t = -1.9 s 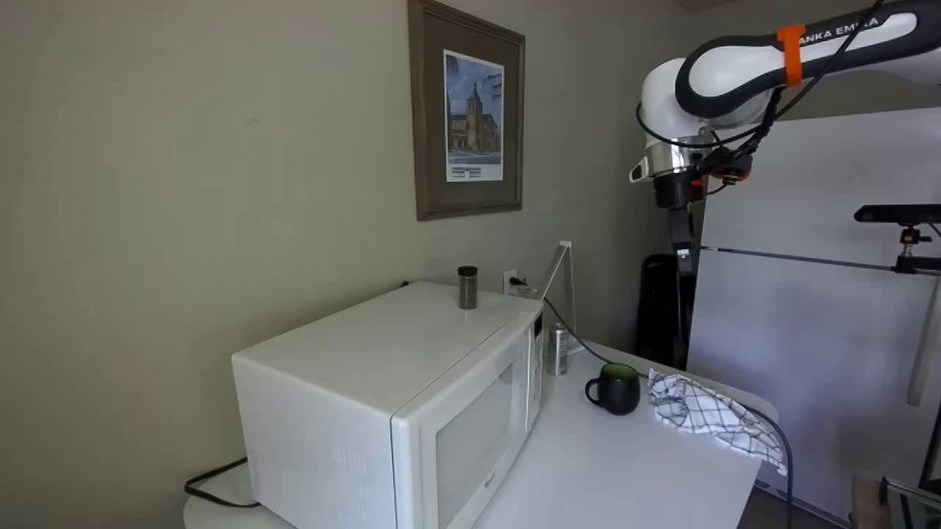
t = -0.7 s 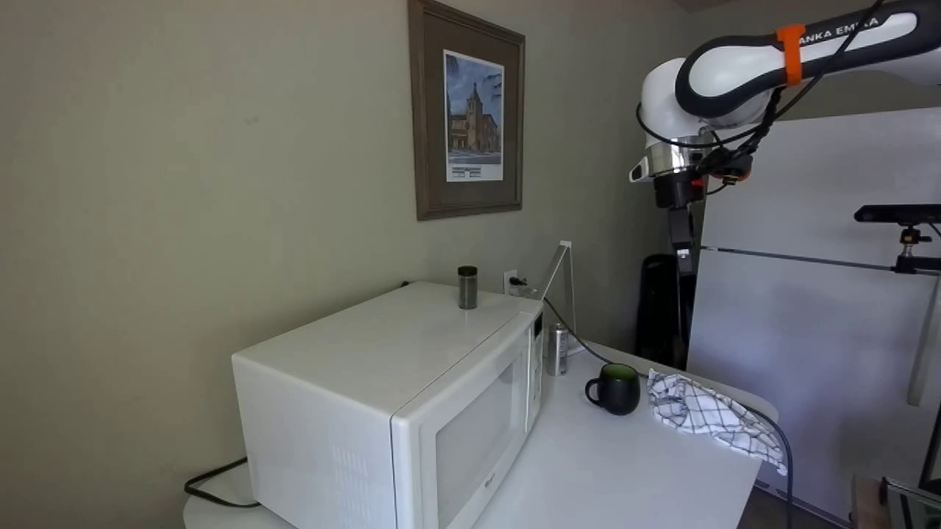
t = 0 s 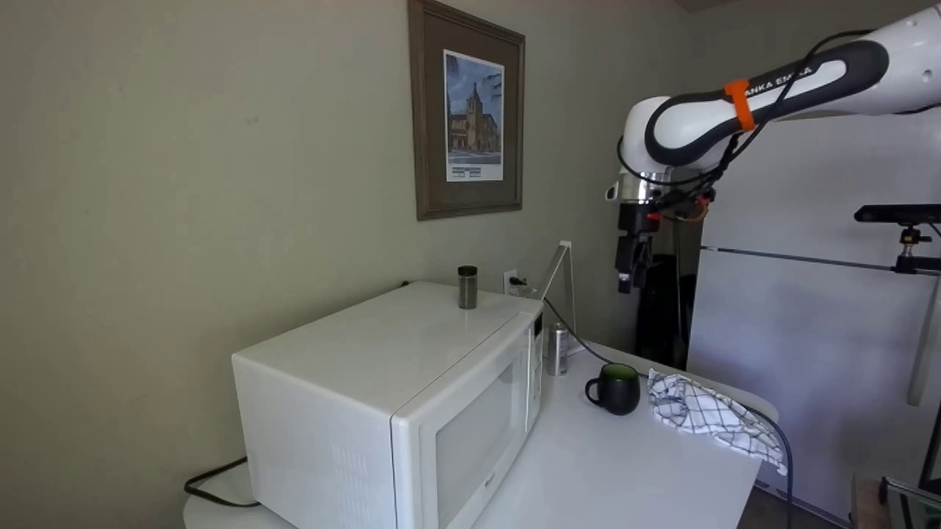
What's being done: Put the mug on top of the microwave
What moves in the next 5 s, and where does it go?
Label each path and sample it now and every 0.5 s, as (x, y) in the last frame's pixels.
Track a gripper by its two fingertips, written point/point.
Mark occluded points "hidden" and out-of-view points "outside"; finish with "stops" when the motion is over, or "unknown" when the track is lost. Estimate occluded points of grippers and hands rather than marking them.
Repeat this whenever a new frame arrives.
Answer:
black mug with green interior: (616, 389) (616, 389) (616, 389) (616, 389) (616, 389) (616, 389) (616, 389) (616, 389) (620, 384) (619, 365) (619, 304)
gripper: (641, 286)/(629, 293) (627, 329)/(616, 340) (640, 342)/(631, 354) (639, 351)/(632, 366) (632, 371)/(628, 388) (622, 378)/(619, 396) (616, 378)/(613, 392) (618, 384)/(616, 393) (620, 386)/(620, 388) (618, 365)/(617, 367) (621, 303)/(620, 305)

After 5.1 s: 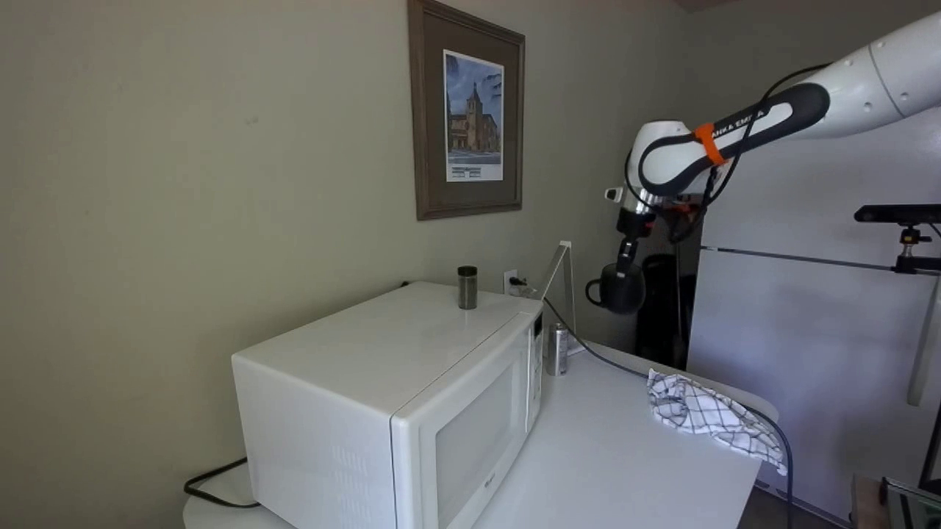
black mug with green interior: (619, 288) (591, 236) (586, 236) (559, 241) (506, 258) (468, 288) (452, 302) (443, 301) (438, 305) stops
gripper: (619, 285)/(619, 286) (597, 224)/(598, 225) (593, 225)/(594, 226) (571, 230)/(572, 231) (519, 239)/(522, 240) (484, 283)/(487, 284) (468, 291)/(470, 292) (459, 291)/(461, 293) (453, 296)/(456, 298) (444, 279)/(454, 284) (465, 234)/(484, 242)

